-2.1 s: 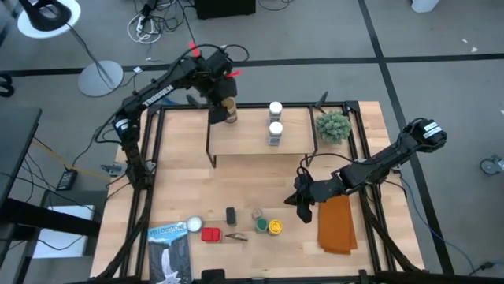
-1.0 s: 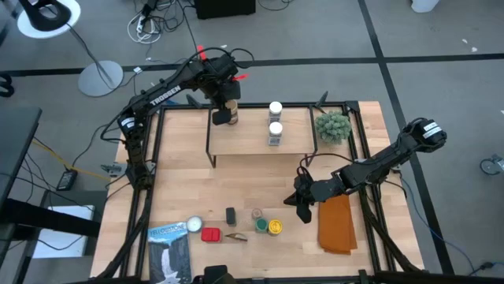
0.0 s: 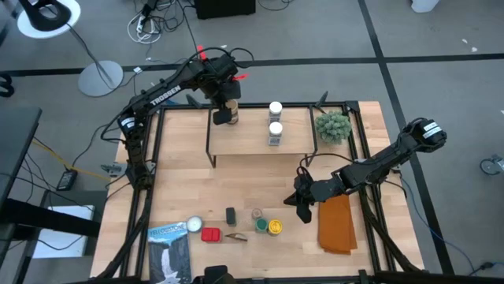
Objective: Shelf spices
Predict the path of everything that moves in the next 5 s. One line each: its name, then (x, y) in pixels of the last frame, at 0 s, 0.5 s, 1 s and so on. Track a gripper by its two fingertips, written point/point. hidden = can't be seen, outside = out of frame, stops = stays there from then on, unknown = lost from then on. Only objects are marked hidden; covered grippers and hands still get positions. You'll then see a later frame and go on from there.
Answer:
robot's left gripper: (230, 104)/(231, 118) (230, 102)/(231, 119) (229, 91)/(231, 110) (232, 112)/(231, 135) (203, 142)/(205, 163) (198, 152)/(199, 172) (202, 152)/(203, 172) (204, 151)/(205, 171) (205, 149)/(206, 170) (206, 148)/(207, 168) (207, 145)/(207, 166)
robot's right gripper: (284, 203)/(284, 203) (284, 203)/(284, 203) (284, 203)/(284, 203) (285, 203)/(285, 203) (280, 199)/(280, 199) (262, 192)/(262, 192) (252, 197)/(252, 196) (247, 201)/(247, 201) (246, 208)/(246, 207) (246, 219)/(246, 208) (238, 241)/(237, 221)

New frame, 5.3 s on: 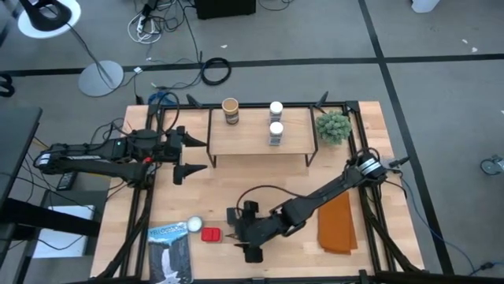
orange spice packet: (236, 237) (237, 236) (242, 231) (267, 207) (291, 183) (297, 155) (297, 126) (298, 109) (298, 112) stops
robot's right gripper: (235, 245)/(235, 225) (235, 244)/(237, 229) (238, 237)/(238, 236) (248, 212)/(248, 212) (293, 176)/(293, 176) (325, 141)/(325, 141) (308, 112)/(308, 112) (296, 105)/(296, 105) (300, 106)/(300, 106) stops

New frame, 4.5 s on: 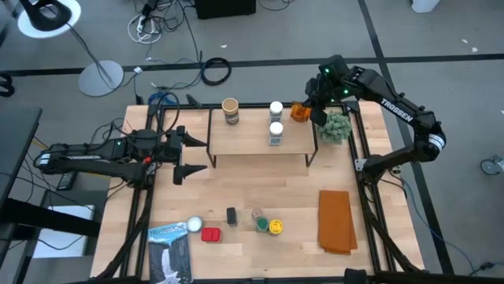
robot's right gripper: (302, 107)/(302, 107) (301, 110)/(301, 108) (303, 105)/(304, 100) (322, 117)/(324, 111) (328, 150)/(329, 147) (317, 184)/(317, 183) (283, 208)/(283, 204) (264, 236)/(261, 217) (256, 235)/(256, 217) (260, 232)/(262, 215) (261, 229)/(263, 218)

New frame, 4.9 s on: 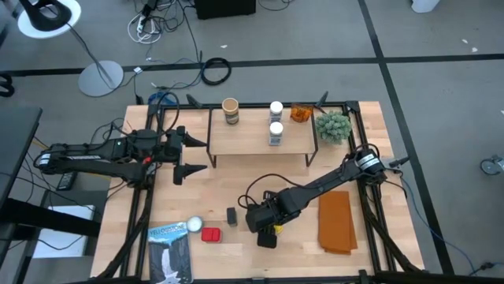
robot's right gripper: (261, 229)/(262, 218) (262, 222)/(262, 210) (269, 192)/(270, 179) (290, 154)/(294, 142) (307, 138)/(310, 128) (301, 131)/(303, 122) (300, 133)/(302, 121) (300, 131)/(302, 119) (307, 126)/(310, 115) (307, 167)/(309, 155) (293, 202)/(292, 189)

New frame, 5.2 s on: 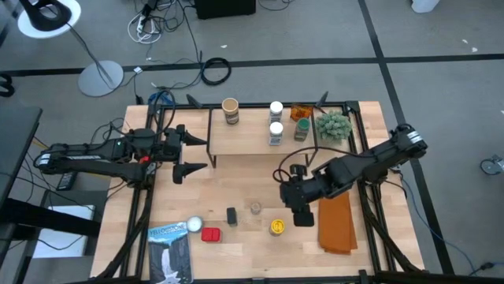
small clear spice jar: (256, 208) (256, 208) (256, 208) (256, 208) hidden hidden hidden hidden hidden hidden (274, 216)
robot's right gripper: (287, 207)/(286, 195) (277, 212)/(275, 199) (279, 216)/(276, 192) (268, 214)/(265, 194) (260, 212)/(257, 195) (255, 217)/(252, 201) (256, 216)/(253, 201) (251, 216)/(249, 200) (249, 213)/(254, 199) (251, 216)/(256, 202) (253, 215)/(259, 201)

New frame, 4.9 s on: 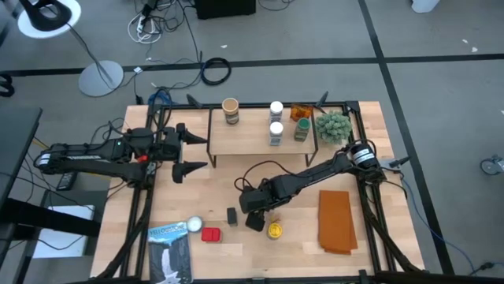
small clear spice jar: (272, 216) (277, 217) (278, 218) (277, 216) (277, 214) (277, 212) (278, 210) (282, 203) (285, 196) (281, 202) (281, 205)
robot's right gripper: (251, 215)/(257, 201) (264, 206)/(271, 192) (289, 201)/(294, 186) (308, 225)/(312, 210) (289, 221)/(289, 205) (277, 217)/(276, 201) (277, 219)/(276, 205) (274, 207)/(275, 198) (280, 197)/(284, 190) (277, 206)/(280, 197) (276, 209)/(280, 197)

